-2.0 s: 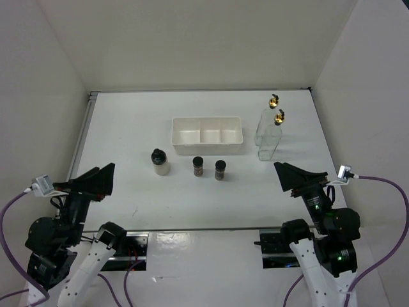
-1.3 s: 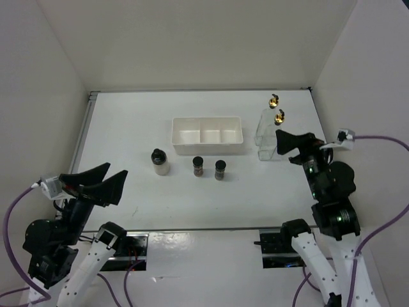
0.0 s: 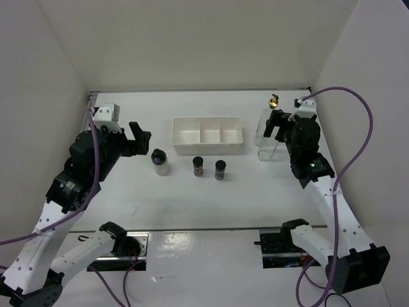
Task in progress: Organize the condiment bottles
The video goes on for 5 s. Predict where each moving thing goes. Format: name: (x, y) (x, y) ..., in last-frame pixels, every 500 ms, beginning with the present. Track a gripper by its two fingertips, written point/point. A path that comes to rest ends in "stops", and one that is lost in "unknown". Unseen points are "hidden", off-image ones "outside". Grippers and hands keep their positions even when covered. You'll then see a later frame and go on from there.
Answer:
clear glass bottle with gold spout: (271, 138) (271, 138) (271, 138) (271, 138) (271, 138) (270, 139) (270, 140) (267, 140) (262, 131) (254, 124) (242, 119)
robot's right gripper: (268, 121)/(292, 123) (266, 122)/(289, 126) (265, 121)/(287, 125) (269, 119)/(286, 123) (271, 120)/(284, 123) (274, 121)/(282, 122) (273, 121)/(282, 123) (271, 123)/(280, 125) (262, 116)/(271, 116) (254, 103)/(263, 103) (242, 94)/(250, 94)

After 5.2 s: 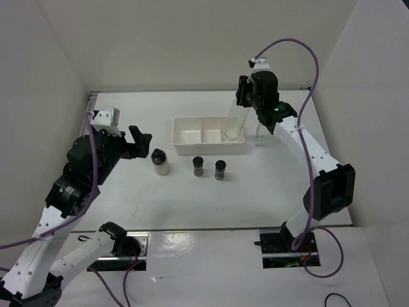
robot's left gripper: (126, 132)/(151, 134) (128, 131)/(152, 134) (129, 132)/(153, 135) (128, 133)/(153, 135) (126, 133)/(150, 136) (124, 133)/(148, 136) (128, 134)/(151, 138) (137, 135)/(159, 140) (139, 136)/(161, 141) (141, 136)/(163, 140) (142, 135)/(164, 140)
robot's right gripper: (237, 94)/(245, 93) (234, 94)/(242, 93) (233, 95)/(241, 95) (232, 97)/(240, 98) (226, 96)/(242, 99) (228, 93)/(250, 97) (242, 79)/(268, 84) (276, 99)/(300, 104) (263, 102)/(286, 102) (259, 106)/(280, 106) (258, 107)/(279, 108)

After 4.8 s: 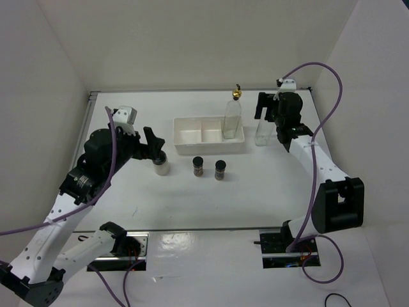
clear glass bottle with gold spout: (266, 124) (266, 125) (267, 127) (266, 122) (251, 112) (237, 119) (237, 118) (236, 119) (235, 124) stops
robot's left gripper: (141, 135)/(163, 140) (142, 135)/(164, 140) (141, 135)/(164, 140) (139, 135)/(162, 139) (134, 136)/(157, 140) (133, 137)/(156, 142) (133, 139)/(155, 143) stops
robot's right gripper: (258, 107)/(280, 108) (261, 108)/(276, 109) (267, 106)/(275, 107) (271, 98)/(280, 99) (253, 90)/(263, 90) (234, 97)/(243, 96) (237, 95)/(246, 95) (236, 95)/(245, 96) (236, 105)/(244, 106) (235, 109)/(244, 110) (228, 108)/(247, 110)

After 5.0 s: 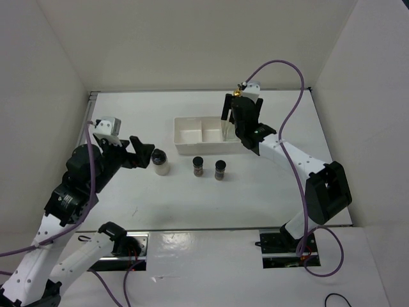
small spice jar with black cap: (220, 170) (220, 170) (220, 170) (220, 170) (220, 170) (218, 162) (213, 135) (210, 126) (211, 122) (209, 124) (209, 126)
robot's left gripper: (131, 140)/(153, 144) (133, 142)/(156, 145) (146, 144)/(167, 147) (152, 140)/(173, 143) (152, 140)/(173, 143) (154, 140)/(175, 144) (157, 141)/(177, 145) (164, 143)/(183, 148) (170, 156)/(188, 161) (176, 159)/(194, 164) (182, 158)/(200, 163)
robot's right gripper: (228, 108)/(248, 110) (239, 103)/(263, 108) (224, 154)/(244, 156) (214, 167)/(234, 168) (217, 164)/(228, 165) (215, 156)/(225, 157) (210, 125)/(221, 126) (205, 118)/(215, 117) (207, 114)/(217, 113) (203, 115)/(212, 114) (205, 119)/(214, 118)

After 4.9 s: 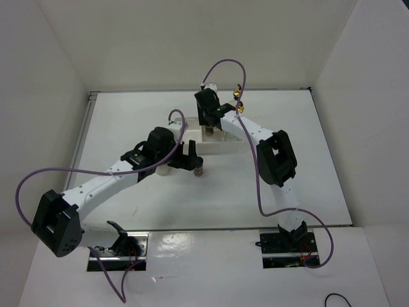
small spice jar with black cap: (198, 166) (198, 166) (198, 166) hidden (198, 166) (201, 161) (209, 136) hidden hidden hidden hidden
robot's left gripper: (181, 157)/(199, 162) (183, 157)/(201, 162) (185, 158)/(203, 163) (187, 164)/(205, 169) (190, 163)/(203, 167) (196, 157)/(205, 160) (202, 122)/(212, 125) (201, 128)/(211, 132) (204, 126)/(214, 129) (205, 131)/(214, 135) (206, 134)/(215, 136)
robot's right gripper: (204, 120)/(214, 119) (204, 121)/(213, 120) (201, 120)/(219, 119) (198, 98)/(218, 99) (197, 45)/(220, 49) (217, 54)/(242, 57) (239, 74)/(267, 75) (254, 101)/(280, 103) (254, 127)/(277, 131) (248, 144)/(269, 148) (246, 145)/(267, 150)

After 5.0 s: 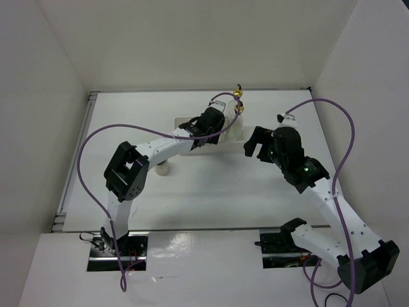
white bottle with black lid: (160, 162) (160, 162) (160, 162) (160, 162) (160, 162) (160, 162) (160, 162) (160, 162) (163, 148) (173, 119) (182, 125)
robot's left gripper: (206, 134)/(215, 137) (201, 134)/(218, 138) (192, 122)/(213, 128) (147, 147)/(170, 148) (142, 150)/(164, 148) (149, 150)/(164, 149) (153, 152)/(162, 151) (154, 152)/(160, 151) (156, 140)/(162, 140) (166, 103)/(173, 104) (180, 115)/(185, 116)
robot's right gripper: (246, 145)/(266, 150) (245, 145)/(266, 149) (247, 144)/(267, 149) (242, 148)/(262, 153) (239, 150)/(259, 154) (239, 150)/(259, 154) (240, 151)/(261, 155) (241, 151)/(261, 155) (241, 151)/(261, 155) (241, 152)/(261, 157) (243, 153)/(263, 158)

